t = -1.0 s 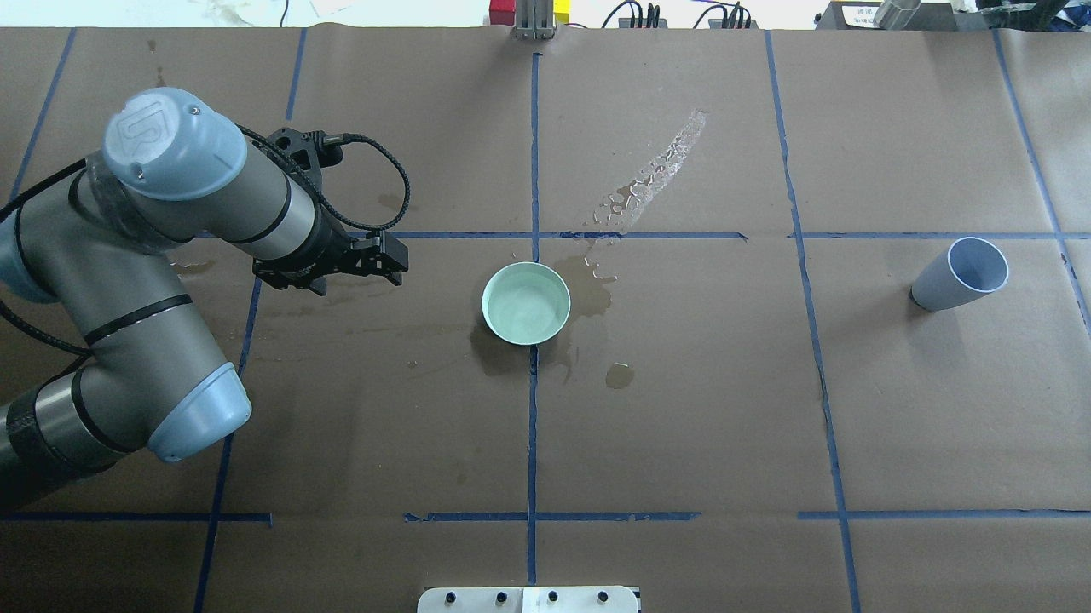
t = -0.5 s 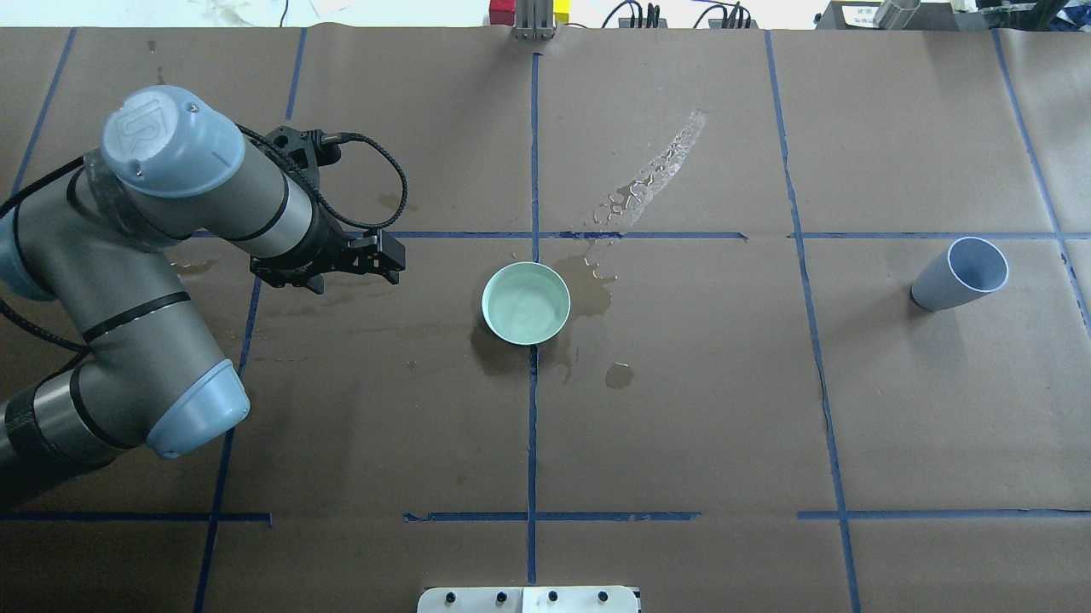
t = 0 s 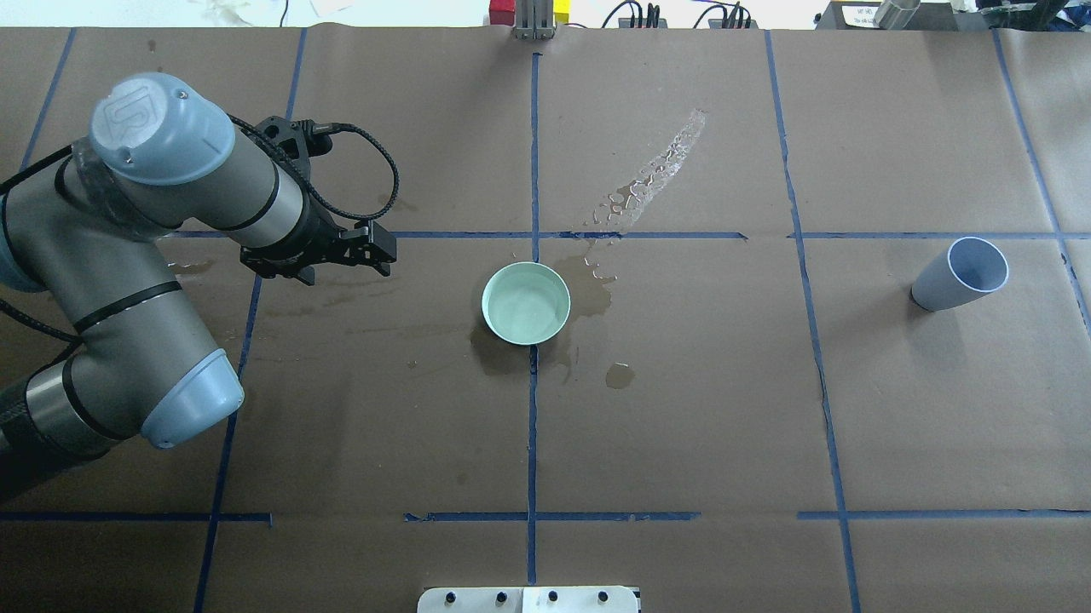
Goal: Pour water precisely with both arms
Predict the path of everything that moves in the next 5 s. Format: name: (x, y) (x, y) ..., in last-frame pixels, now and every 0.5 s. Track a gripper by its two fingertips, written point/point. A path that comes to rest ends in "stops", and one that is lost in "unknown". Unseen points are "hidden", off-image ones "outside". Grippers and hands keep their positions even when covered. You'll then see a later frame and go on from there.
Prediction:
light green bowl: (525, 303) (525, 303) (525, 303) (525, 303) (525, 303) (527, 303) (453, 286) (377, 269) (281, 256) (140, 250) (73, 272)
robot's left gripper: (318, 279)/(387, 270) (378, 306)/(443, 292) (438, 320)/(498, 301) (456, 324)/(511, 305) (478, 320)/(496, 313) (487, 317)/(488, 316) (481, 294)/(482, 294) (399, 277)/(400, 276) (238, 261)/(239, 261) (71, 252)/(72, 252) (28, 269)/(30, 269)

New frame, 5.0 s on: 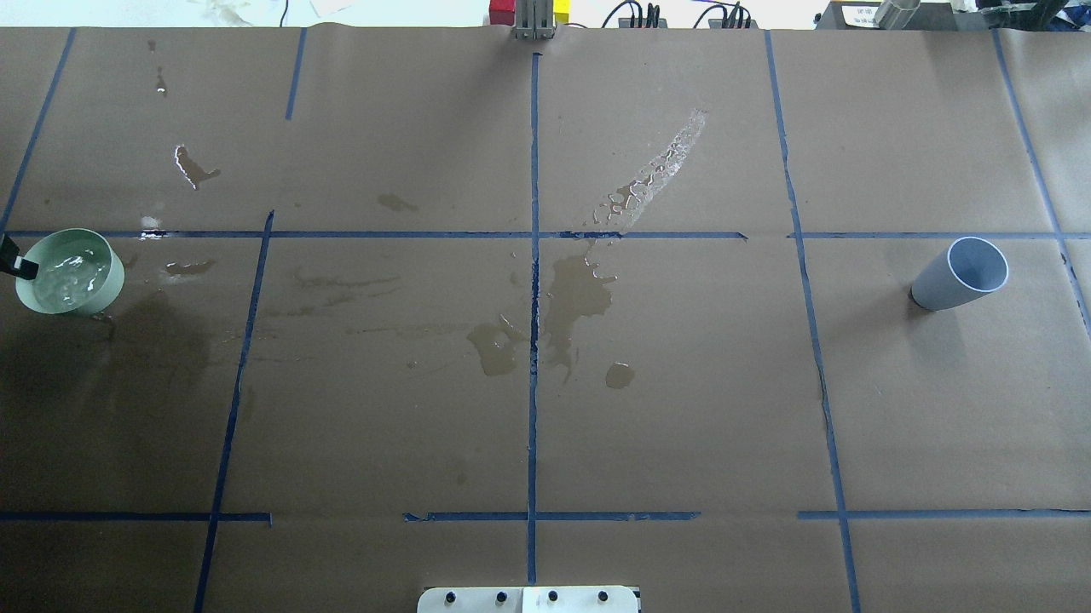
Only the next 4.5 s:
light green bowl: (70, 272) (68, 276) (86, 285) (102, 299) (108, 308) stops
robot's left gripper: (28, 270)/(29, 270) (27, 275)/(29, 275) (45, 284)/(46, 284) (64, 299)/(65, 299) (67, 306)/(71, 306) (56, 304)/(85, 305) (24, 275)/(77, 280) outside outside outside

